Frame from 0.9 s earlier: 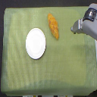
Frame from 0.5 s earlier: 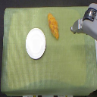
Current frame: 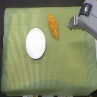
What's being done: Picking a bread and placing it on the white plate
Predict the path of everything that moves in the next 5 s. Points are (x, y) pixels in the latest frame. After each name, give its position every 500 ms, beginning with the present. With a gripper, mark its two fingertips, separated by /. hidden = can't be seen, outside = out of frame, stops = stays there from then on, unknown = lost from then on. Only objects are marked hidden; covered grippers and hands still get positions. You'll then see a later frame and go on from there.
golden bread loaf: (53, 26) (53, 26) (53, 26) (53, 26) (53, 26) (53, 26) (53, 26) (53, 26) (53, 25) (54, 25) (55, 25)
gray robot gripper: (71, 30)/(83, 31) (63, 23)/(75, 23) (55, 17)/(67, 18) (52, 16)/(63, 17) (49, 16)/(60, 17) (47, 17)/(58, 18) (46, 19)/(57, 20) (46, 19)/(56, 20) (48, 19)/(54, 19) (49, 19)/(54, 19) (51, 19)/(55, 19)

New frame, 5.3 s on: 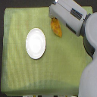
golden bread loaf: (56, 25) (50, 30) (44, 35) (38, 40) (35, 42) (35, 43) (36, 45) (36, 44) stops
gray robot gripper: (52, 18)/(56, 19) (46, 23)/(50, 23) (40, 27)/(44, 28) (34, 32)/(38, 32) (31, 34)/(36, 35) (31, 35)/(36, 36) (30, 36)/(38, 37) (29, 37)/(40, 38) (29, 35)/(40, 36) (31, 28)/(43, 29) (40, 24)/(52, 26)

